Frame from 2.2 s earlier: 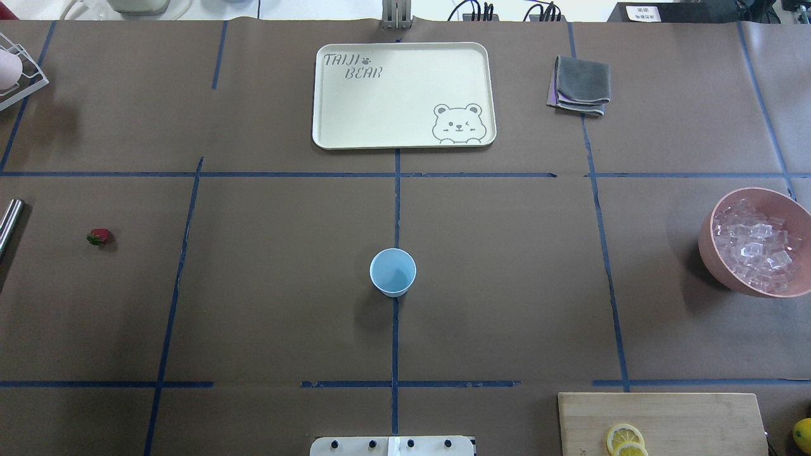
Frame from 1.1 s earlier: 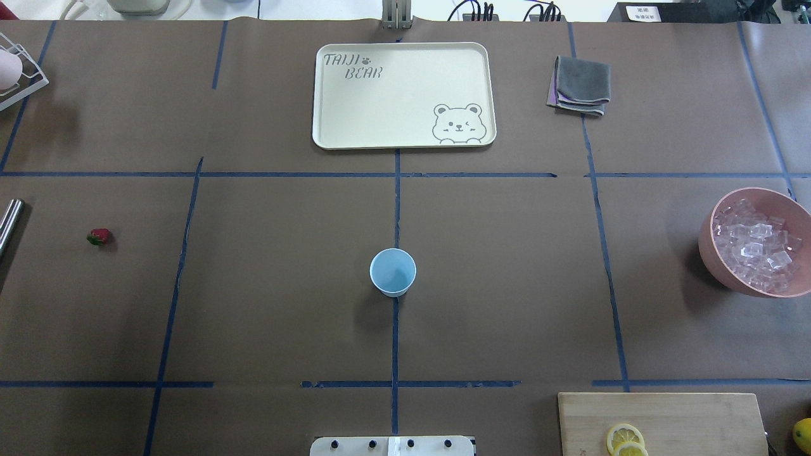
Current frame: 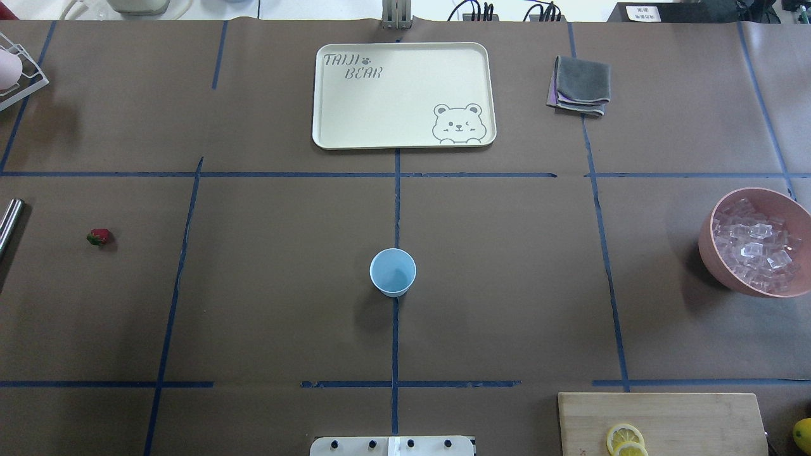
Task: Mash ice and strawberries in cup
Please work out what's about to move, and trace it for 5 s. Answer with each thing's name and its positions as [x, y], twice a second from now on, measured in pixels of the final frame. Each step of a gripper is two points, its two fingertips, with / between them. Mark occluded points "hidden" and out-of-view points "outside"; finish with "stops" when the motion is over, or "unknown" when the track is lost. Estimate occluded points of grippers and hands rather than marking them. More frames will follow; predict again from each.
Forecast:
robot's right gripper: outside outside outside [791, 256]/outside [779, 265]/outside [775, 272]/[803, 261] [771, 266]/[797, 256] stops

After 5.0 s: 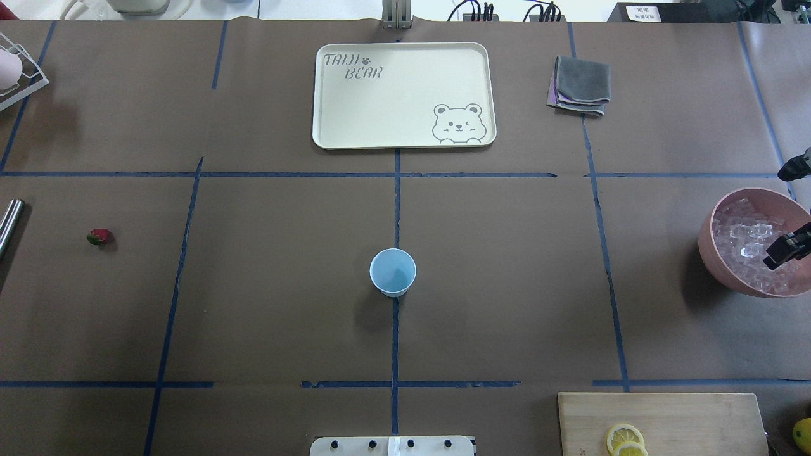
clear ice cube: [779, 260] [779, 260] [781, 260] [793, 255] [803, 226] [725, 180] [589, 182] [468, 227] [415, 254] [398, 265] [393, 267]
robot's right gripper: [768, 265]/[791, 256] [768, 266]/[789, 258] [772, 264]/[782, 260] [784, 260]/[794, 256] [807, 231]/outside [735, 164]/[747, 161] [573, 181]/[586, 180] [458, 230]/[472, 230] [401, 255]/[414, 255] [394, 265]/[407, 265] [385, 266]/[398, 266]

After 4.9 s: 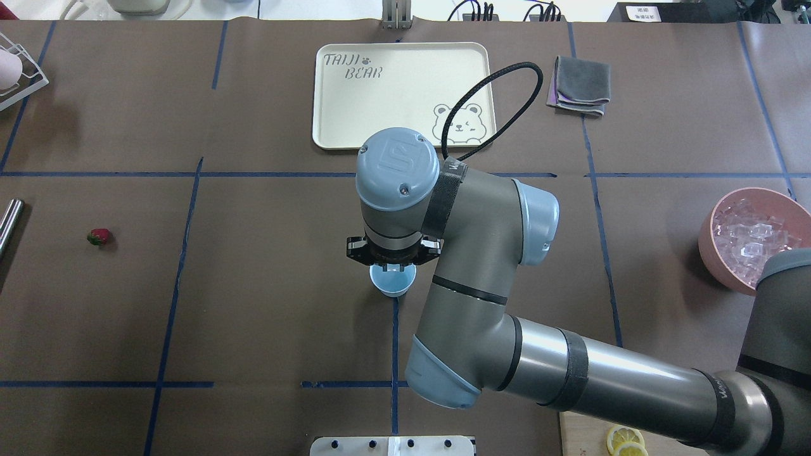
robot's right gripper: [386, 266]/[399, 266] [384, 267]/[397, 266] [374, 263]/[401, 262] [358, 260]/[412, 258] [366, 239]/[422, 240] [473, 195]/[532, 197] [607, 171]/[668, 174] [708, 192]/[766, 197] [725, 209]/[780, 213] [735, 226]/[787, 230] [731, 240]/[781, 243]

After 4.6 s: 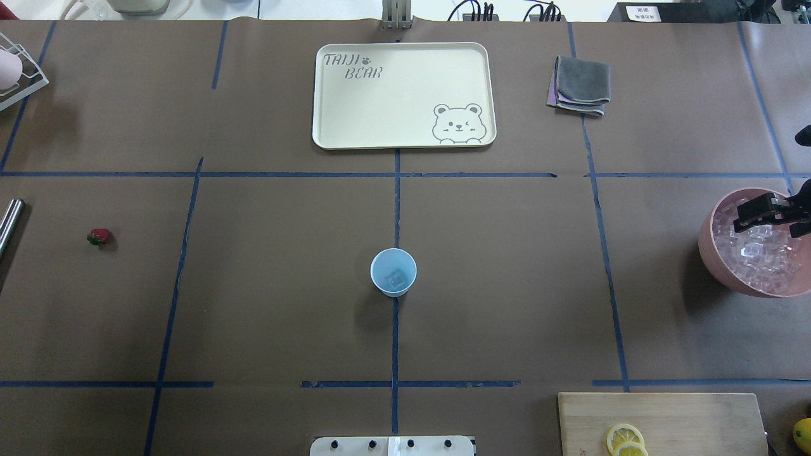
clear ice cube: [751, 250] [751, 250] [751, 250] [751, 250] [751, 250] [751, 251] [754, 244] [760, 226] [668, 203] [521, 211] [421, 236]
robot's right gripper: [736, 228]/[788, 232] [728, 244]/[778, 247] [724, 253]/[768, 255] [728, 253]/[767, 256] [733, 252]/[769, 254] [735, 251]/[766, 254] [742, 245]/[755, 246] [749, 220]/[764, 221] [647, 190]/[662, 190] [495, 212]/[510, 212] [407, 238]/[421, 239]

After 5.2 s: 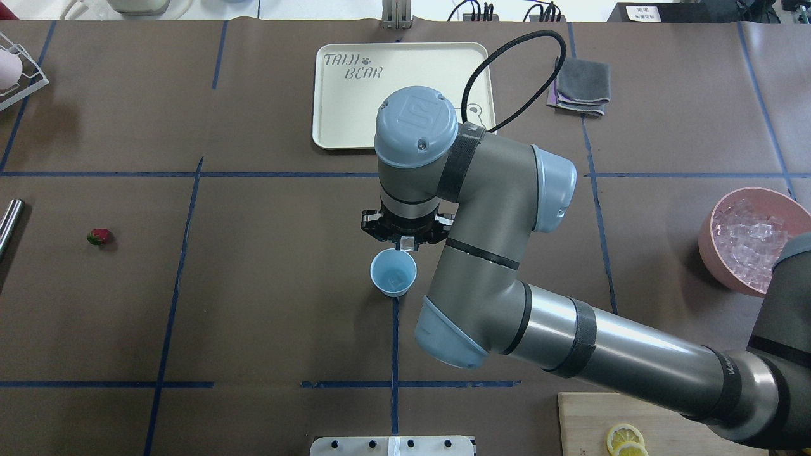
clear ice cube: [407, 243] [394, 263] [390, 264] [388, 265] stops
robot's right gripper: [400, 245]/[413, 246] [388, 263]/[402, 263] [380, 266]/[394, 266] [376, 259]/[400, 260] [361, 254]/[413, 255] [395, 215]/[451, 219] [517, 174]/[574, 178] [630, 161]/[686, 165] [716, 183]/[772, 181] [735, 196]/[788, 194] [740, 207]/[791, 206]

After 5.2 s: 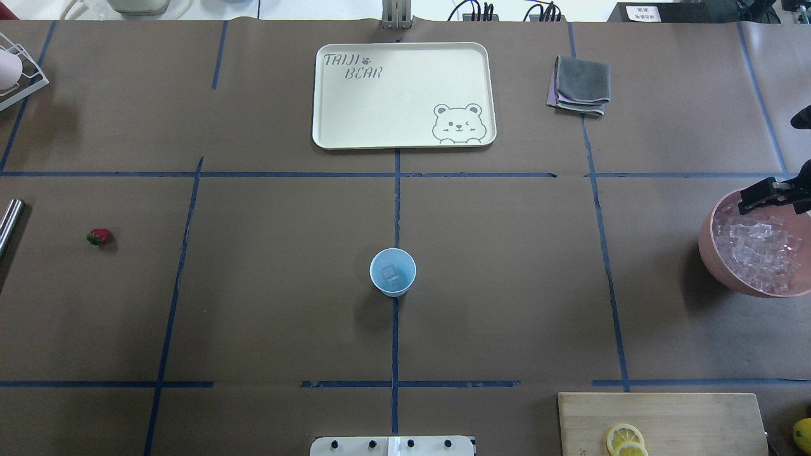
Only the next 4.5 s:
robot's right gripper: [741, 210]/[792, 209] [738, 215]/[784, 214] [735, 224]/[775, 222] [738, 228]/[777, 227] [739, 230]/[778, 229] [739, 229]/[777, 229] [737, 232]/[774, 232] stops

